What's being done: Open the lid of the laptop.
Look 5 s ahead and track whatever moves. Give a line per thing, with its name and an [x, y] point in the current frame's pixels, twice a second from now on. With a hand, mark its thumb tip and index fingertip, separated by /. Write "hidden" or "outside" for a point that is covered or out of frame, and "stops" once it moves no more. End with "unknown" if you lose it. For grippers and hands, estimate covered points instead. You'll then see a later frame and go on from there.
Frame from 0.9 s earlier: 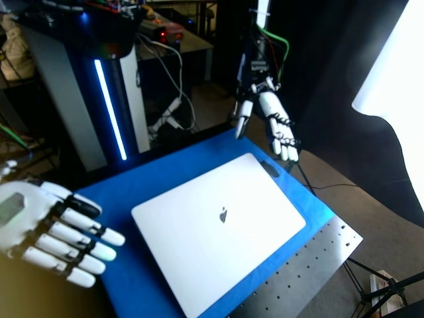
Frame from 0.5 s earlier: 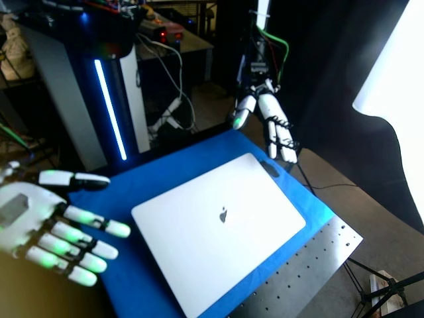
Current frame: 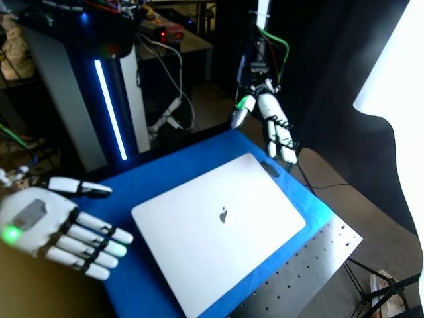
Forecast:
silver laptop: [217, 228] [217, 228] [217, 228] [219, 227] [221, 227] [222, 227] [222, 227] [222, 227] [222, 227] [223, 227] [229, 225]
left robot hand: [111, 191]/[132, 239] [119, 186]/[140, 228] [128, 181]/[148, 217] [135, 180]/[154, 214] [136, 183]/[158, 214] [135, 184]/[157, 214] [133, 185]/[156, 214] [133, 185]/[156, 214] [132, 185]/[156, 214] [134, 185]/[158, 213] [136, 178]/[164, 200]
right robot hand: [233, 127]/[272, 157] [231, 132]/[272, 158] [229, 137]/[272, 159] [226, 140]/[269, 161] [225, 141]/[267, 164] [225, 142]/[267, 164] [225, 142]/[267, 164] [225, 142]/[268, 164] [228, 157]/[270, 183] [225, 169]/[262, 200] [231, 167]/[274, 200]

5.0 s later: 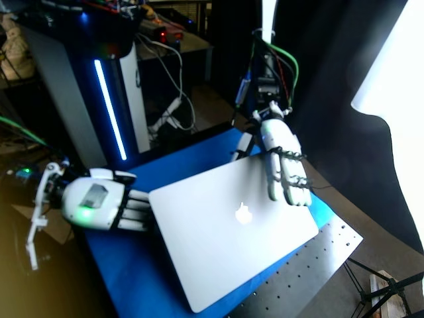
silver laptop: [229, 225] [229, 227] [229, 228] [230, 228] [230, 228] [232, 228] [237, 230] [246, 236] [251, 240] [254, 242] [255, 241]
left robot hand: [136, 178]/[164, 200] [135, 178]/[164, 200] [136, 183]/[164, 205] [141, 184]/[169, 205] [148, 180]/[178, 200] [152, 180]/[185, 198] [153, 182]/[189, 200] [152, 181]/[193, 202] [151, 180]/[192, 201] [151, 177]/[193, 199] [155, 172]/[197, 195]
right robot hand: [231, 167]/[274, 200] [226, 170]/[268, 204] [223, 172]/[263, 206] [222, 173]/[263, 207] [223, 172]/[264, 208] [228, 171]/[276, 211] [245, 173]/[318, 217] [274, 186]/[382, 230] [309, 210]/[408, 221] [327, 217]/[423, 211] [320, 201]/[423, 199]

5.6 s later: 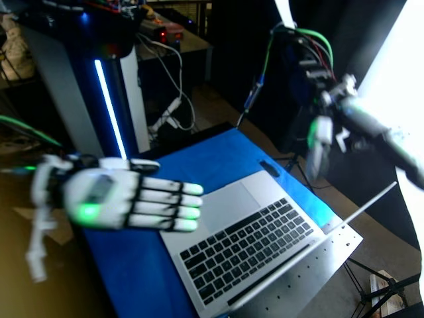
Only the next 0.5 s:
left robot hand: [159, 166]/[202, 190] [146, 158]/[178, 172]
right robot hand: [311, 181]/[423, 185] [238, 133]/[317, 144]

